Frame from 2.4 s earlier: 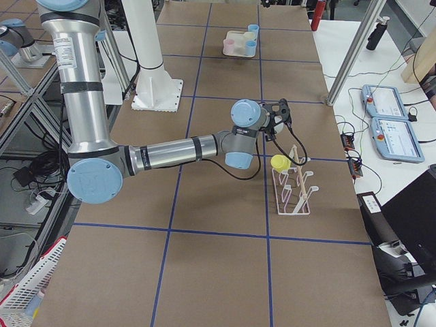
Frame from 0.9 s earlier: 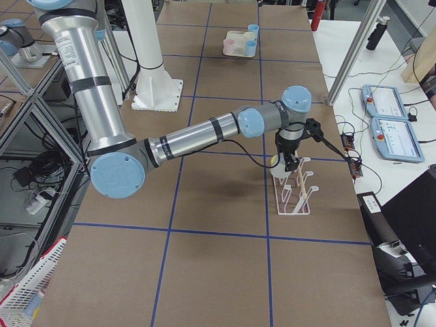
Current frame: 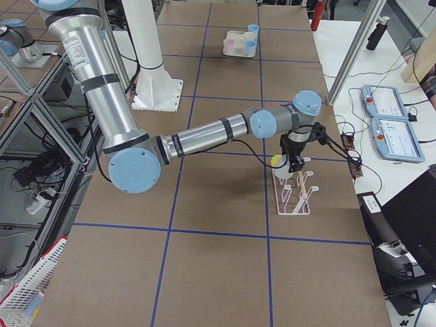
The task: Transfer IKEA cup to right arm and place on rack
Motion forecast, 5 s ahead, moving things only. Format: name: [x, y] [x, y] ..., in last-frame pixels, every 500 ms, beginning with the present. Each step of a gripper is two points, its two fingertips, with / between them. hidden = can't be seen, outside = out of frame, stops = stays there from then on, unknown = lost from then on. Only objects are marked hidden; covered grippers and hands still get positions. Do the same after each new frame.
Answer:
grey cup: [283, 168] [285, 169] [285, 169] [284, 169] [282, 168] [282, 171] [282, 174] stops
robot's left gripper: [257, 1]/[258, 5] [257, 2]/[258, 6] [257, 2]/[258, 6] [257, 2]/[258, 6] [257, 2]/[258, 6] [253, 5]/[256, 9] [244, 15]/[248, 19] [232, 26]/[235, 31] [227, 32]/[229, 37] [225, 35]/[227, 40] [226, 38]/[227, 42]
robot's right gripper: [284, 158]/[290, 171] [285, 159]/[292, 172] [285, 160]/[292, 173] [283, 159]/[290, 172] [282, 158]/[289, 171] [283, 153]/[292, 170] [283, 148]/[292, 165] [284, 144]/[292, 161] [283, 144]/[291, 162] [282, 143]/[290, 161] [278, 137]/[286, 155]

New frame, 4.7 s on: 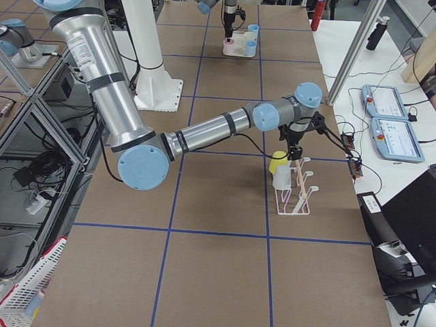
pink cup: [229, 46] [230, 43] [231, 39] [231, 38] [232, 42] [232, 46] [234, 43] [235, 36] [234, 28] [233, 20] [231, 19]
robot's left gripper: [225, 36]/[227, 41] [226, 40]/[227, 42] [227, 38]/[227, 39] [231, 31]/[231, 31] [230, 36]/[230, 36] [230, 42]/[230, 42] [230, 42]/[230, 42] [234, 37]/[234, 37] [232, 30]/[233, 30] [226, 22]/[226, 22] [224, 20]/[224, 20]
robot's right gripper: [281, 141]/[289, 159] [275, 135]/[283, 153] [272, 129]/[280, 147] [266, 118]/[272, 136] [256, 96]/[259, 114] [243, 76]/[244, 95] [234, 61]/[235, 80] [234, 42]/[234, 62] [228, 27]/[228, 47] [226, 22]/[226, 42] [223, 18]/[222, 37]

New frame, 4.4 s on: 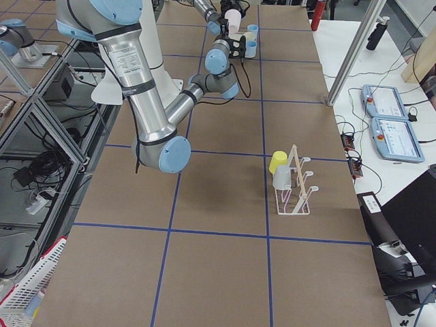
pink cup: [233, 20] [231, 19] [229, 18] [227, 19] [226, 20] [225, 21] [225, 23] [225, 24] [231, 37] [242, 59] [258, 89]
robot's left gripper: [227, 24]/[227, 23] [224, 20]/[224, 20] [223, 21]/[223, 21] [221, 22]/[222, 22] [219, 24]/[220, 24] [219, 24]/[219, 24] [218, 25]/[219, 25] [214, 29]/[224, 20] [221, 30]/[233, 18] [231, 36]/[241, 25] [243, 34]/[251, 27]
robot's right gripper: [227, 23]/[226, 43] [223, 19]/[223, 38] [223, 16]/[222, 35] [224, 16]/[223, 35] [225, 17]/[224, 35] [225, 17]/[224, 34] [224, 20]/[223, 33] [224, 22]/[224, 35] [224, 29]/[224, 42] [243, 51]/[244, 66] [261, 79]/[263, 95]

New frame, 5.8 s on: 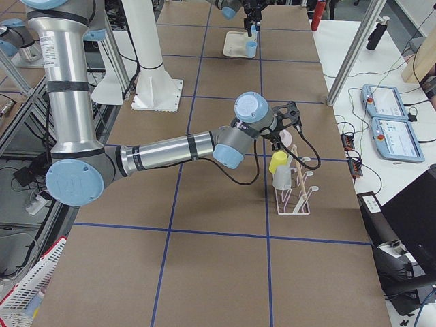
pink cup: [285, 140] [285, 156] [285, 172] [286, 178] [287, 180] [287, 181] [287, 183] [286, 186] [286, 190] stops
robot's left gripper: [250, 36]/[257, 30] [251, 37]/[259, 32] [252, 37]/[260, 33] [252, 38]/[259, 33] [252, 38]/[259, 33] [252, 38]/[259, 33] [252, 38]/[259, 33] [252, 38]/[259, 34] [252, 38]/[259, 34] [254, 36]/[260, 35] [257, 18]/[258, 21]
robot's right gripper: [276, 127]/[280, 143] [281, 153]/[288, 168] [283, 164]/[291, 177] [287, 168]/[296, 181] [286, 170]/[295, 182] [288, 171]/[296, 184] [287, 173]/[296, 186] [289, 176]/[297, 188] [288, 171]/[299, 189] [292, 166]/[304, 183] [292, 162]/[303, 179]

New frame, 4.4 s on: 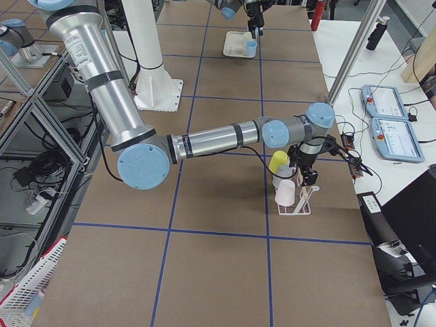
light blue cup: [253, 31] [253, 31] [253, 31] [253, 31] [253, 31] [254, 28] [255, 22] [256, 16] [255, 23] [253, 32] [245, 35]
robot's left gripper: [254, 38]/[260, 35] [257, 22]/[259, 23] [255, 11]/[255, 16] [254, 15]/[254, 21] [252, 22]/[251, 28] [251, 28]/[251, 29] [252, 23]/[252, 23] [255, 13]/[255, 13] [259, 8]/[259, 8] [255, 26]/[255, 26] [243, 40]/[243, 40]
robot's right gripper: [292, 166]/[303, 184] [292, 162]/[303, 180] [290, 162]/[302, 180] [289, 161]/[300, 179] [289, 161]/[299, 179] [289, 161]/[299, 179] [289, 160]/[299, 178] [287, 147]/[296, 165] [277, 119]/[284, 137] [268, 91]/[270, 109] [255, 65]/[255, 84]

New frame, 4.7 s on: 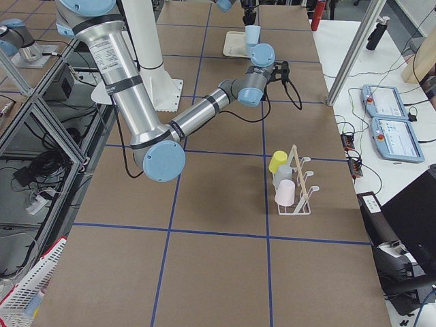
light blue cup: [252, 35] [241, 34] [230, 33] [224, 30] [225, 25] [224, 25] [224, 25] [223, 25] [223, 25] [226, 29] [241, 47]
robot's left gripper: [250, 33]/[251, 33] [237, 40]/[237, 40] [223, 38]/[223, 38] [220, 34]/[220, 33] [221, 30]/[221, 30] [220, 30]/[221, 30] [220, 30]/[220, 30] [219, 31]/[220, 30] [219, 31]/[219, 31] [218, 33]/[226, 21] [239, 31]/[247, 16]
robot's right gripper: [263, 80]/[263, 98] [252, 57]/[251, 77] [245, 39]/[243, 59] [234, 27]/[231, 46] [227, 23]/[225, 42] [225, 21]/[223, 40] [224, 20]/[222, 38] [222, 21]/[221, 37] [222, 22]/[220, 36] [222, 23]/[221, 36] [233, 37]/[233, 51]

